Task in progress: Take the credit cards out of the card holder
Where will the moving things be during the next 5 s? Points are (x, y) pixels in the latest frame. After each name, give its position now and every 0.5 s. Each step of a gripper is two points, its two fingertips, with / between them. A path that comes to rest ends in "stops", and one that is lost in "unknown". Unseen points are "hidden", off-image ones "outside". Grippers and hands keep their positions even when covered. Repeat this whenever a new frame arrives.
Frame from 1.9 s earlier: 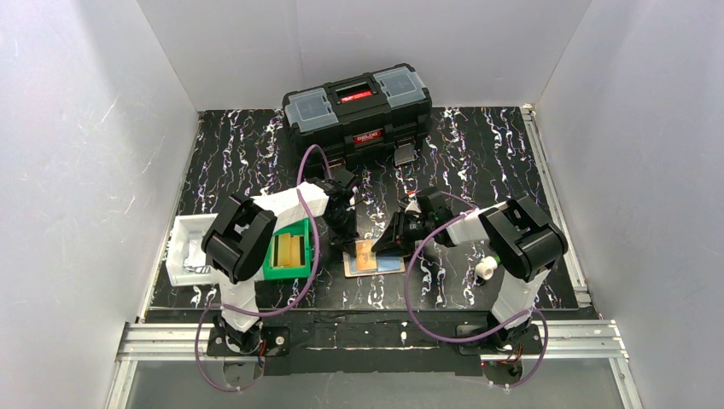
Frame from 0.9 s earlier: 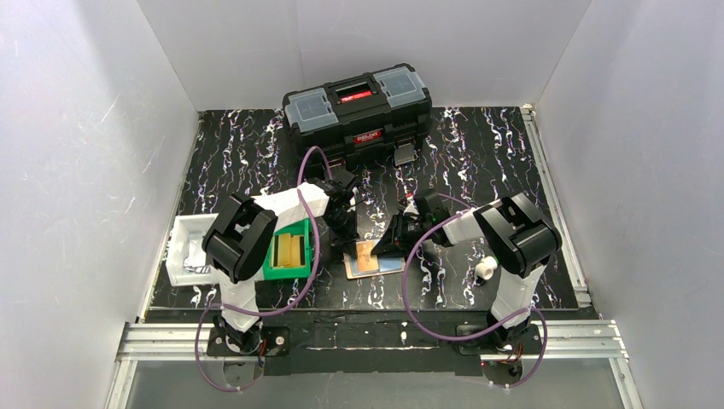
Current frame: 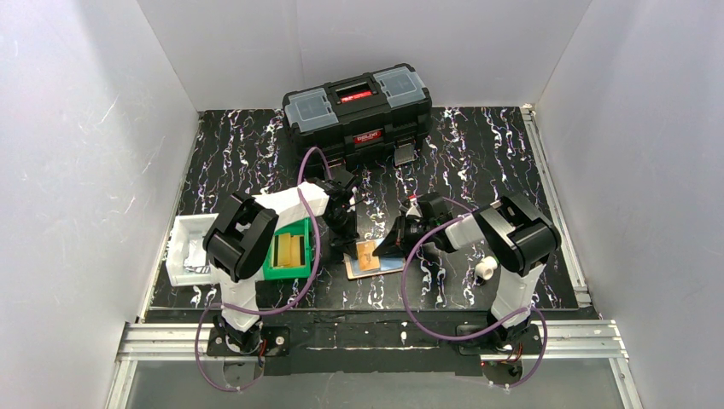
orange credit card: (368, 256) (369, 256) (370, 256) (378, 256) (386, 255) (389, 251) (386, 241) (382, 229) (381, 221) (368, 220) (318, 234)
left gripper: (347, 255)/(353, 254) (348, 256)/(354, 255) (348, 257)/(354, 256) (347, 257)/(353, 256) (346, 256)/(352, 254) (350, 239)/(363, 238) (359, 231)/(376, 224) (369, 230)/(387, 215) (379, 220)/(386, 216) (368, 219)/(373, 217) (315, 227)/(320, 225)
right gripper: (373, 253)/(377, 255) (375, 253)/(379, 255) (378, 252)/(381, 255) (386, 251)/(389, 255) (395, 251)/(398, 254) (396, 245)/(399, 248) (393, 235)/(396, 238) (390, 223)/(393, 227) (389, 219)/(393, 224) (393, 214)/(406, 227) (398, 215)/(419, 232)

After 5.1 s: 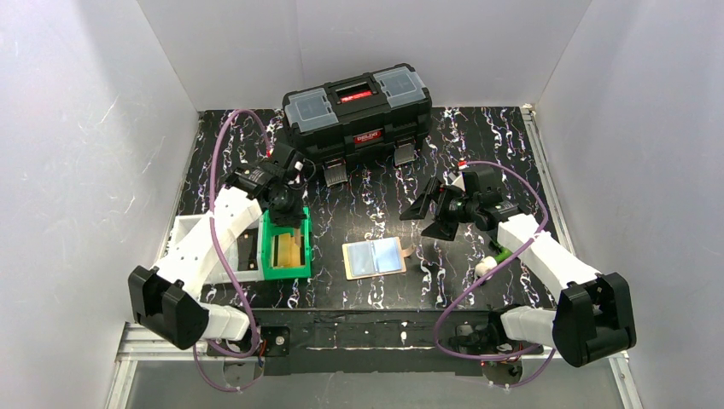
left gripper: (291, 230)/(296, 229) (284, 236)/(293, 235) (282, 238)/(301, 236) (285, 226)/(309, 225) (293, 222)/(317, 219) (302, 218)/(324, 214) (311, 222)/(333, 218) (326, 239)/(343, 238) (341, 257)/(352, 256) (346, 264)/(354, 262) (346, 265)/(351, 264)
right gripper: (400, 217)/(422, 234) (400, 217)/(422, 234) (402, 220)/(423, 237) (387, 228)/(411, 240) (374, 241)/(398, 247) (361, 254)/(384, 253) (358, 261)/(377, 258) (363, 260)/(376, 258) stops

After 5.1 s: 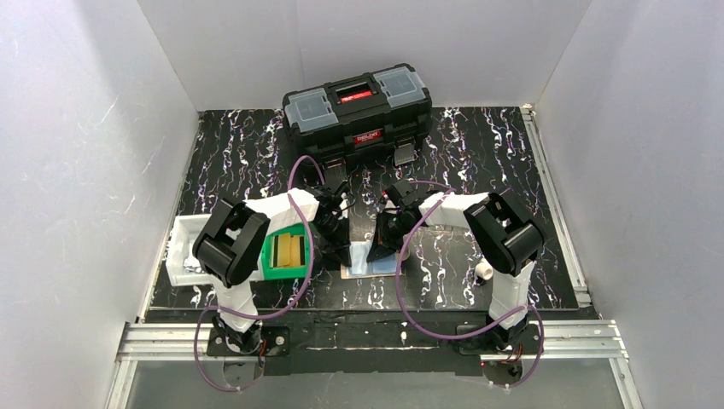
left gripper: (346, 266)/(351, 264) (348, 263)/(353, 262) (353, 257)/(359, 256) (347, 245)/(356, 244) (323, 236)/(337, 234) (315, 229)/(330, 226) (312, 227)/(327, 223) (313, 228)/(328, 223) (320, 233)/(332, 229) (332, 244)/(343, 242) (345, 257)/(353, 254)
right gripper: (366, 261)/(373, 259) (366, 260)/(373, 259) (365, 256)/(375, 257) (364, 246)/(380, 249) (359, 247)/(383, 248) (354, 255)/(377, 251) (353, 258)/(373, 253) (360, 258)/(372, 255) (365, 259)/(372, 256) stops

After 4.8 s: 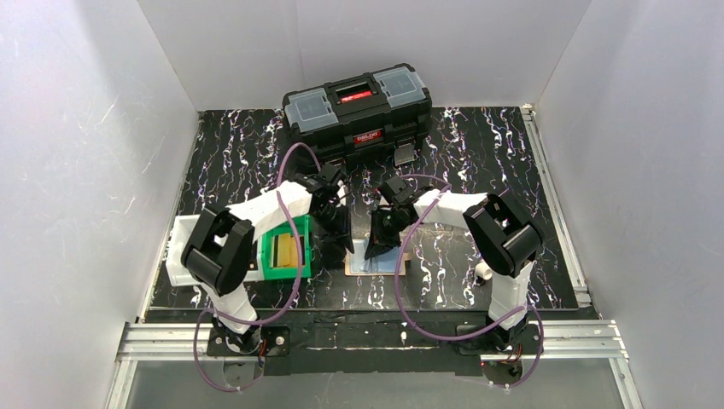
left gripper: (344, 254)/(353, 252) (346, 259)/(353, 257) (346, 261)/(353, 260) (344, 255)/(351, 254) (342, 249)/(350, 249) (353, 250)/(360, 249) (364, 253)/(371, 251) (375, 257)/(382, 255) (359, 235)/(373, 233) (324, 221)/(343, 215) (307, 220)/(330, 214)
right gripper: (365, 259)/(371, 256) (367, 258)/(373, 256) (367, 254)/(372, 254) (365, 254)/(371, 254) (364, 254)/(370, 254) (366, 251)/(375, 256) (372, 248)/(386, 256) (384, 246)/(404, 252) (383, 243)/(406, 248) (362, 247)/(388, 247) (350, 253)/(378, 250)

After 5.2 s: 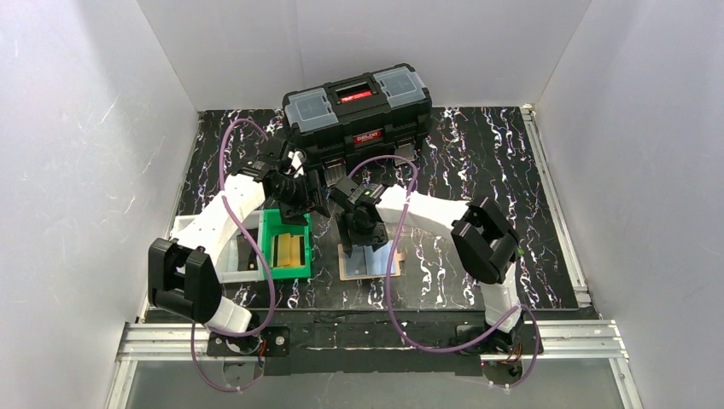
left gripper: (305, 221)/(328, 216) (303, 220)/(326, 215) (308, 226)/(330, 220) (333, 244)/(348, 241) (343, 257)/(355, 254) (345, 262)/(356, 259) (343, 264)/(354, 261) (344, 264)/(352, 261) (345, 262)/(351, 260) (352, 257)/(357, 255) (363, 253)/(372, 252)
right gripper: (348, 255)/(376, 251) (347, 262)/(368, 257) (360, 264)/(367, 262) (363, 266)/(369, 262) (361, 266)/(366, 262) (361, 266)/(366, 262) (361, 266)/(366, 262) (361, 260)/(370, 258) (361, 252)/(375, 252) (381, 239)/(401, 242) (394, 238)/(415, 242)

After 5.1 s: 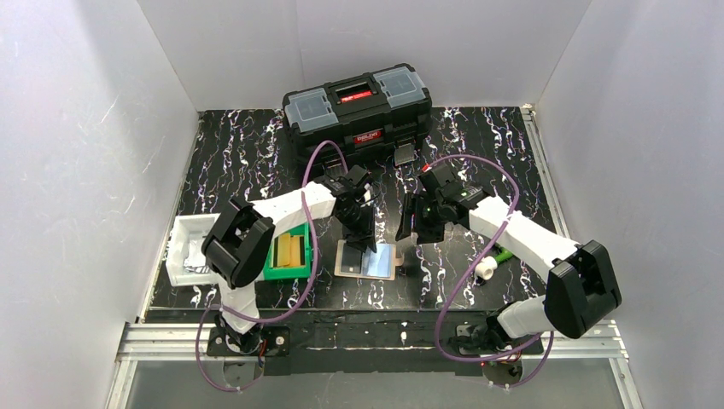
tan card holder with clear sleeves: (365, 260) (365, 260) (365, 260) (365, 260) (365, 260) (365, 260) (368, 260) (373, 261) (378, 262) stops
dark grey credit card: (352, 259) (352, 259) (352, 259) (352, 259) (352, 259) (352, 259) (355, 259) (363, 261) (365, 262) stops
left gripper: (365, 252)/(376, 251) (368, 254)/(386, 252) (357, 243)/(382, 243) (326, 247)/(342, 247) (328, 253)/(339, 252) (332, 257)/(340, 255) (337, 259)/(343, 257) (344, 261)/(350, 258) (347, 262)/(354, 260) stops
right gripper: (397, 238)/(417, 243) (399, 238)/(420, 243) (395, 241)/(414, 246) (374, 250)/(388, 254) (362, 252)/(372, 255) (359, 258)/(368, 260) (360, 260)/(368, 261) (365, 259)/(374, 261) stops

